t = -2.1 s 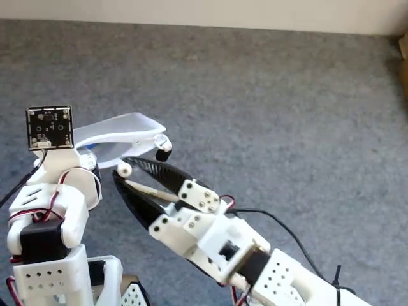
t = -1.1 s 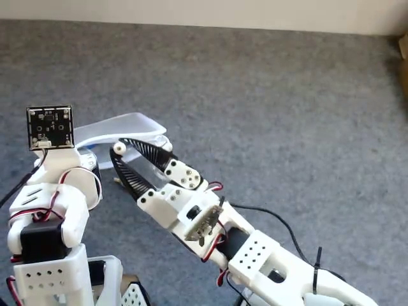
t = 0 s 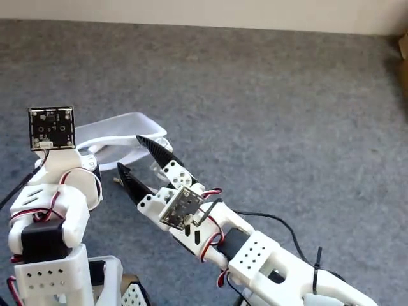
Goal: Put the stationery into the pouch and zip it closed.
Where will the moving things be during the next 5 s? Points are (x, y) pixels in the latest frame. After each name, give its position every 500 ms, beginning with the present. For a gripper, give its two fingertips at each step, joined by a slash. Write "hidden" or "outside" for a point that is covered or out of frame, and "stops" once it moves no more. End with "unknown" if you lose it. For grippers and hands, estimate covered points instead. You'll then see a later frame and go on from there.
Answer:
translucent zipper pouch: (117, 139) (110, 140) (99, 139) (97, 139) (96, 138) (92, 136) (82, 136) stops
white pen: (106, 143) (103, 144) (96, 143) (95, 142) (94, 141) (91, 139) (79, 141) stops
blue pen: (100, 143) (95, 145) (85, 144) (84, 144) (84, 143) (84, 140) hidden hidden hidden hidden hidden
left gripper: (76, 152)/(82, 154) (68, 154)/(73, 155) (50, 156)/(55, 156) (48, 156)/(53, 156) (47, 155)/(52, 155) stops
right gripper: (118, 163)/(136, 135) (120, 163)/(138, 135) (115, 212)/(127, 182) (124, 206)/(137, 180) (131, 200)/(144, 179) (133, 194)/(143, 179) (136, 191)/(141, 184) (143, 192)/(147, 185) (156, 190)/(161, 182) (180, 181)/(186, 175) (190, 181)/(196, 175)

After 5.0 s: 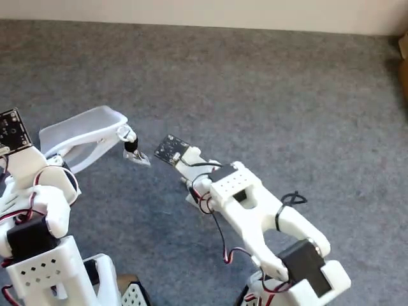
translucent zipper pouch: (82, 136) (82, 136) (82, 136) (82, 136) (91, 135) (117, 136) stops
white pen: (79, 141) (79, 141) (79, 141) (79, 141) (88, 140) (108, 140) stops
beige pen: hidden hidden hidden hidden (199, 174) (198, 171) (198, 164) (194, 156) (187, 154) (156, 179) (137, 187)
left gripper: (45, 157)/(50, 157) (45, 157)/(50, 157) (45, 157)/(50, 157) (45, 157)/(50, 157) (56, 154)/(61, 154) (73, 149)/(78, 150) stops
right gripper: (190, 181)/(196, 175) (189, 178)/(195, 172) (189, 176)/(196, 170) (189, 173)/(196, 168) (189, 166)/(196, 160) (186, 160)/(194, 154) (186, 157)/(195, 150) (182, 150)/(193, 144) (174, 146)/(185, 138) (143, 175)/(154, 164) (129, 191)/(140, 178)

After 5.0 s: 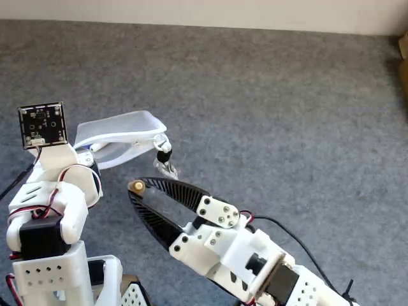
beige pen: (137, 187) (137, 186) (111, 166) (110, 149) (115, 149) (124, 146) (119, 145) stops
right gripper: (129, 191)/(140, 178) (131, 190)/(138, 177) (96, 178)/(104, 161) (94, 157)/(101, 143) (103, 158)/(109, 145) (106, 157)/(122, 131) (108, 158)/(124, 132) (122, 167)/(137, 140) (147, 164)/(162, 141) (154, 162)/(169, 140) (152, 160)/(165, 144)

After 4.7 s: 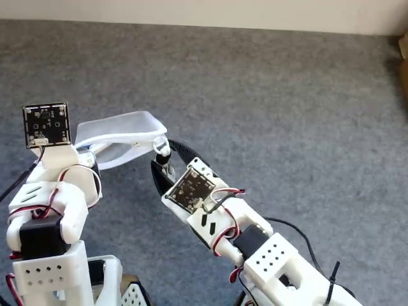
translucent zipper pouch: (117, 138) (117, 138) (120, 139) (127, 141) (140, 142) (161, 140) (194, 149) (204, 169) (213, 163) (217, 156) (221, 155)
white pen: (108, 142) (108, 142) (109, 143) (110, 143) hidden hidden hidden (184, 154) (191, 150) (194, 145) (195, 146)
beige pen: (117, 144) (117, 144) hidden hidden hidden hidden hidden (177, 159) (184, 156) (188, 152) (189, 152)
blue pen: (101, 142) (101, 142) (102, 142) (104, 143) hidden (149, 142) hidden (190, 151) (196, 146) (199, 142) (201, 143)
green and white glue stick: hidden hidden hidden hidden hidden hidden hidden (198, 142) (202, 135) (204, 131) (205, 132)
white eraser: hidden hidden hidden hidden hidden hidden hidden (207, 138) (210, 130) (213, 128) (214, 129)
left gripper: (75, 150)/(80, 152) (75, 150)/(80, 152) (78, 150)/(83, 152) (86, 149)/(91, 151) (112, 146)/(116, 149) (156, 144)/(159, 149) (195, 150)/(200, 161) (192, 164)/(210, 192) (173, 162)/(193, 203) (173, 178)/(182, 210) (189, 175)/(199, 201)
right gripper: (152, 161)/(167, 140) (152, 160)/(164, 147) (157, 165)/(168, 153) (169, 174)/(179, 163) (177, 199)/(183, 187) (174, 229)/(178, 214) (175, 231)/(181, 217) (188, 223)/(194, 211) (200, 208)/(207, 198) (211, 196)/(221, 184) (214, 193)/(225, 181)

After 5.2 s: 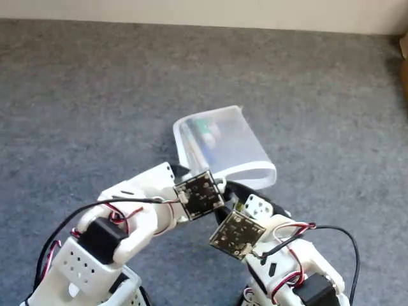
translucent zipper pouch: (221, 155) (222, 152) (221, 143) (219, 134) (218, 133) (217, 131) (216, 130) (216, 130) (217, 130) (218, 131) (213, 131)
white pen: (195, 146) (196, 146) (195, 144) (194, 143) (194, 143) (193, 141) (193, 141) (193, 141) (193, 141) (193, 141) (188, 140)
beige pen: (189, 152) (191, 151) (190, 149) (189, 147) (189, 147) (187, 145) (187, 145) (187, 145) (187, 145) (187, 145) (182, 144)
blue pen: (201, 143) (202, 142) (201, 140) (200, 138) (200, 138) (199, 137) (198, 136) (198, 136) (198, 136) (198, 136) (194, 136)
green and white glue stick: (205, 132) (207, 131) (205, 129) (204, 126) (204, 126) (203, 125) (203, 125) (203, 125) (203, 125) (203, 125) (199, 125)
left gripper: (197, 174)/(207, 198) (203, 165)/(214, 186) (203, 162)/(210, 175) (202, 159)/(205, 163) (202, 158)/(205, 162) (201, 154)/(204, 159) (200, 154)/(203, 159) (200, 154)/(203, 159) (200, 154)/(203, 159) (201, 154)/(204, 159) (194, 154)/(198, 159)
right gripper: (214, 193)/(225, 181) (215, 193)/(226, 181) (219, 180)/(230, 170) (222, 168)/(235, 159) (227, 156)/(240, 149) (237, 146)/(251, 139) (248, 141)/(263, 134) (257, 136)/(272, 131) (265, 133)/(280, 128) (275, 131)/(290, 126) (289, 130)/(300, 128)

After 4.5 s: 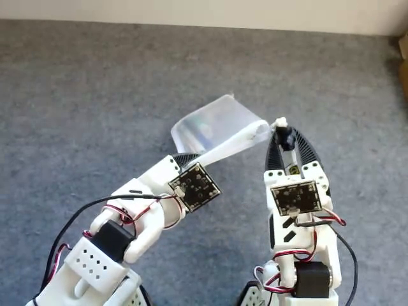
translucent zipper pouch: (218, 131) (213, 131) (208, 131) (206, 131) (205, 131) (206, 131) (208, 132) (211, 135) (208, 134) (203, 142) (202, 160)
white pen: (193, 141) (188, 140) (183, 140) (182, 140) (181, 140) (181, 140) (182, 141) (184, 142) (182, 142) (176, 150) (177, 160)
beige pen: (187, 145) (182, 144) (178, 144) (177, 144) (176, 144) (176, 144) (177, 144) (178, 145) (177, 145) (170, 154) (171, 165)
blue pen: (198, 136) (194, 136) (190, 136) (188, 136) (188, 136) (187, 136) (188, 137) (190, 138) (188, 138) (182, 147) (183, 157)
green and white glue stick: (203, 125) (199, 125) (196, 125) (194, 126) (193, 127) (193, 127) (191, 128) (191, 130) (189, 131) (186, 138) (186, 145)
left gripper: (201, 154)/(204, 159) (194, 154)/(198, 159) (188, 154)/(192, 159) (186, 154)/(191, 159) (185, 154)/(190, 159) (185, 155)/(190, 160) (187, 155)/(192, 160) (191, 156)/(196, 160) (187, 155)/(192, 159) (182, 161)/(186, 166) (171, 175)/(178, 189)
right gripper: (275, 131)/(290, 126) (289, 130)/(300, 128) (303, 130)/(311, 129) (279, 135)/(293, 129) (245, 141)/(267, 129) (237, 144)/(253, 134) (252, 139)/(263, 133) (267, 132)/(278, 128) (265, 136)/(301, 122) (240, 155)/(274, 133) (248, 172)/(271, 157)

